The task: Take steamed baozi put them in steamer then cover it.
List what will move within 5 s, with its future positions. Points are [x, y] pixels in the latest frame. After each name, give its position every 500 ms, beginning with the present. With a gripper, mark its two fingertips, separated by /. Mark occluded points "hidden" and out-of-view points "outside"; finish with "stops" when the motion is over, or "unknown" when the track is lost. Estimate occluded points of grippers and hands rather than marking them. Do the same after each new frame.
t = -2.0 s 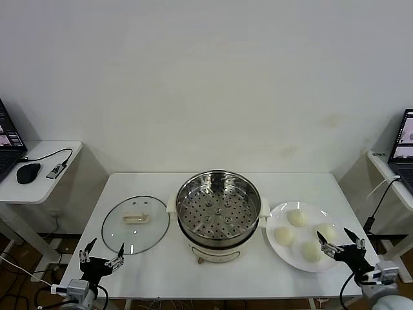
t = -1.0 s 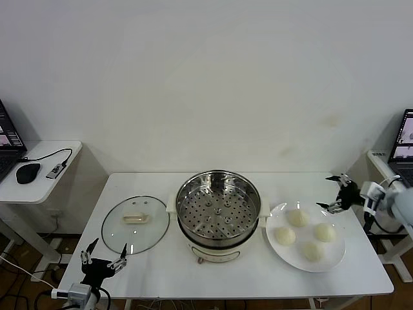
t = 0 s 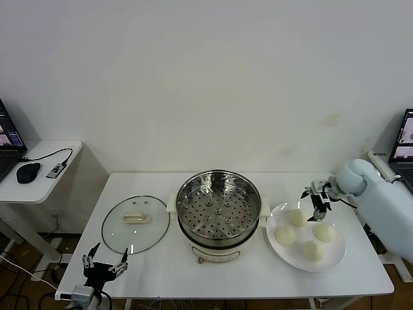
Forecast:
white baozi: [297, 218] [297, 218] [297, 218] [298, 216] [294, 204] [268, 184] [242, 163] [229, 170] [222, 179] [219, 185] [215, 191]
robot's right gripper: [303, 203]/[308, 224] [301, 207]/[306, 228] [299, 209]/[304, 230] [300, 211]/[303, 225] [296, 189]/[299, 204] [266, 159]/[271, 174] [232, 156]/[247, 168] [220, 173]/[238, 178] [212, 183]/[229, 187] [209, 189]/[225, 193] [207, 188]/[227, 194]

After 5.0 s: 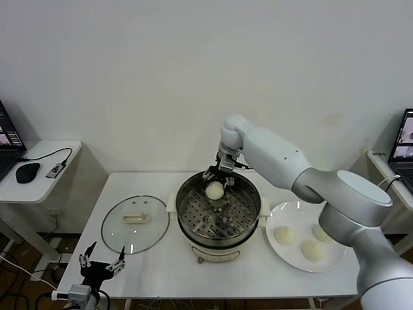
white baozi: [285, 235] [285, 235] [285, 235] [285, 235] [285, 235] [285, 235] [285, 235] [285, 235] [285, 235] [287, 232] [291, 226]
robot's left gripper: [97, 243]/[125, 248] [98, 242]/[126, 247] [101, 242]/[129, 247] [104, 244]/[132, 249] [104, 247]/[132, 252] [103, 249]/[131, 254] [103, 251]/[131, 256] [104, 251]/[131, 257] [105, 251]/[132, 257] [106, 252]/[133, 257] [108, 249]/[135, 255]
robot's right gripper: [207, 188]/[227, 194] [212, 175]/[232, 187] [249, 165]/[261, 187] [289, 186]/[296, 210] [298, 210]/[303, 234] [294, 220]/[298, 243] [287, 224]/[291, 246] [286, 226]/[289, 248] [287, 227]/[290, 248] [289, 230]/[291, 243] [296, 219]/[297, 231]

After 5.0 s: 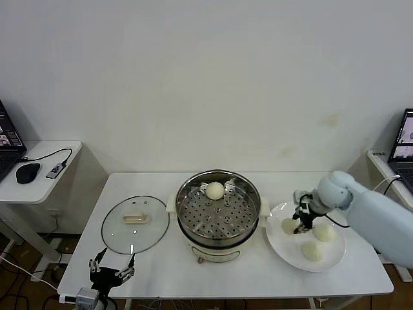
white baozi: [291, 226] [263, 207] [235, 187] [210, 190] [196, 202] [193, 207] stops
robot's left gripper: [108, 249]/[135, 255] [107, 242]/[135, 248] [101, 240]/[130, 245] [100, 237]/[129, 242] [100, 238]/[128, 242] [101, 238]/[129, 242] [104, 239]/[131, 244] [107, 243]/[134, 248] [107, 247]/[134, 252] stops
robot's right gripper: [296, 219]/[297, 231] [284, 182]/[285, 195] [240, 174]/[241, 186] [210, 189]/[211, 201] [199, 201]/[200, 213] [197, 199]/[199, 218] [223, 184]/[227, 207] [285, 196]/[292, 220] [309, 222]/[317, 246] [317, 236]/[324, 260] [314, 239]/[321, 262]

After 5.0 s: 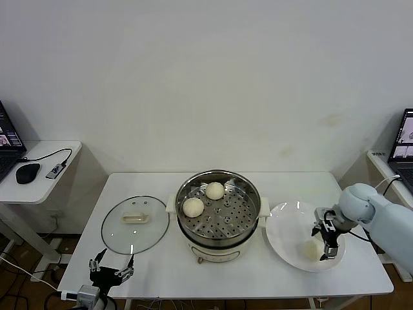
white baozi: [312, 251] [312, 251] [313, 250] [314, 245] [305, 225] [267, 184] [238, 192] [223, 209] [217, 220] [214, 226] [212, 225]
robot's left gripper: [107, 250]/[134, 255] [108, 250]/[135, 256] [110, 252]/[136, 257] [110, 252]/[137, 257] [109, 247]/[136, 252] [101, 244]/[128, 248] [98, 243]/[127, 246] [98, 242]/[126, 246] [98, 243]/[126, 246] [99, 243]/[127, 246] [102, 242]/[130, 246]
robot's right gripper: [314, 239]/[321, 262] [311, 241]/[318, 264] [311, 241]/[316, 264] [314, 242]/[318, 257] [308, 219]/[311, 233] [263, 176]/[270, 188] [226, 191]/[241, 198] [215, 213]/[230, 214] [209, 226]/[224, 225] [207, 230]/[225, 228] [206, 209]/[233, 212]

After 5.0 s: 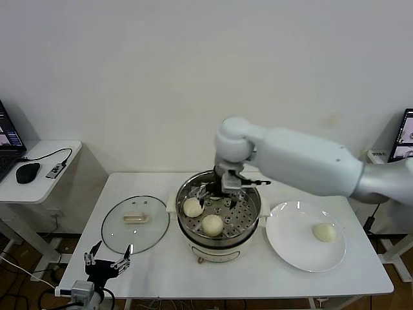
white baozi: [324, 232] [324, 232] [324, 232] [324, 232] [324, 232] [324, 232] [324, 232] [315, 217] [306, 202] [293, 189] [264, 189]
robot's left gripper: [102, 242]/[130, 246] [106, 242]/[133, 247] [106, 247]/[133, 252] [104, 250]/[131, 255] [104, 250]/[131, 255] [105, 251]/[131, 256] [106, 251]/[132, 256] [106, 251]/[132, 256] [105, 245]/[132, 250] [100, 238]/[128, 243] [97, 228]/[126, 233]
robot's right gripper: [206, 209]/[233, 212] [253, 187]/[275, 205] [301, 191]/[311, 214] [318, 206]/[325, 228] [322, 219]/[329, 240] [326, 224]/[334, 246] [324, 224]/[331, 245] [324, 226]/[330, 243] [325, 216]/[329, 229] [292, 181]/[296, 193] [254, 176]/[257, 188]

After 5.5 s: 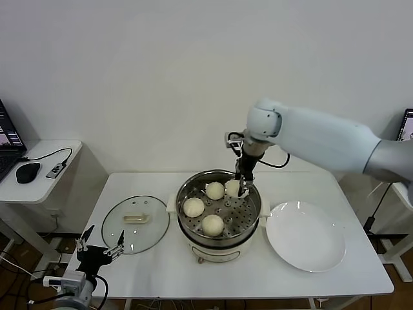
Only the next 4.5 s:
white baozi: [234, 188] [238, 199] [240, 204] stops
robot's left gripper: [95, 227]/[124, 231] [97, 227]/[126, 232] [100, 228]/[129, 233] [101, 228]/[129, 233] [104, 227]/[133, 230] [103, 229]/[131, 232] [98, 219]/[125, 228] [116, 212]/[128, 226] [123, 209]/[129, 224] [124, 207]/[129, 222]
robot's right gripper: [239, 186]/[242, 198] [242, 198]/[244, 209] [242, 196]/[245, 215] [243, 175]/[245, 198] [264, 132]/[252, 155] [298, 143]/[274, 153] [329, 200]/[303, 198] [332, 217]/[306, 214] [329, 222]/[303, 218] [327, 223]/[301, 219]

